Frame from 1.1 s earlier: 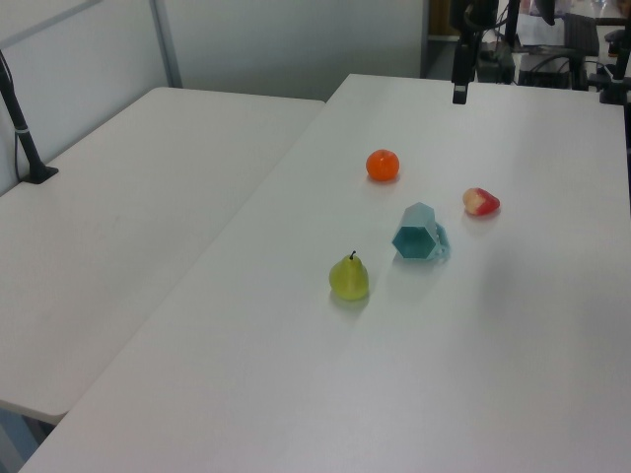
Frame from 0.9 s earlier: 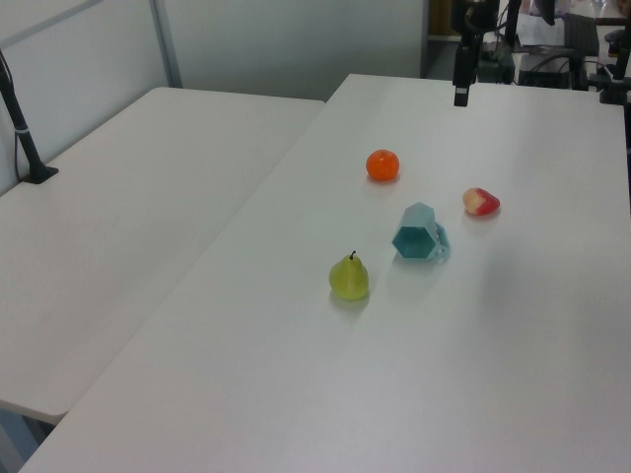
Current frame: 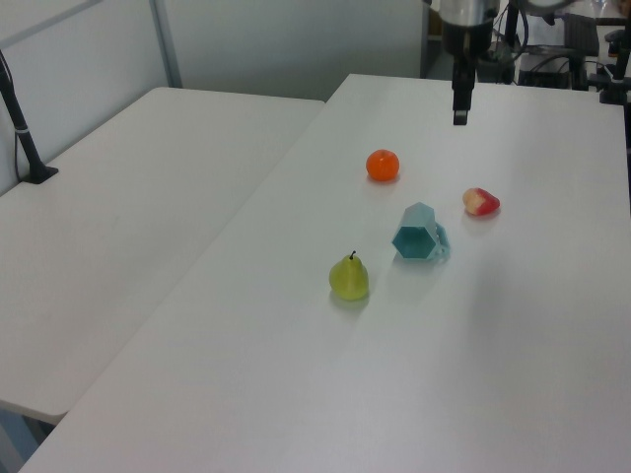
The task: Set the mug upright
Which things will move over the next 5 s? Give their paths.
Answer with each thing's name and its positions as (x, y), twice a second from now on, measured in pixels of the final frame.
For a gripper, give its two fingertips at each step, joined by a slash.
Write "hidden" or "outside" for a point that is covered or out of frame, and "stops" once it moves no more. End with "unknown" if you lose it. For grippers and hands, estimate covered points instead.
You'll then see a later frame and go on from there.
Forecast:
teal hexagonal mug: (420, 234) (420, 234) (420, 234) (420, 233) (419, 224) (423, 207) (429, 194) (420, 223) (420, 236) stops
gripper: (463, 94)/(460, 123) (447, 138)/(444, 180) (432, 186)/(427, 231) (426, 201)/(422, 244) (426, 207)/(424, 224) (424, 186)/(423, 191) (434, 182)/(433, 187) (419, 218)/(419, 222) (415, 226)/(416, 236) (417, 176)/(417, 203) (457, 94)/(449, 118)

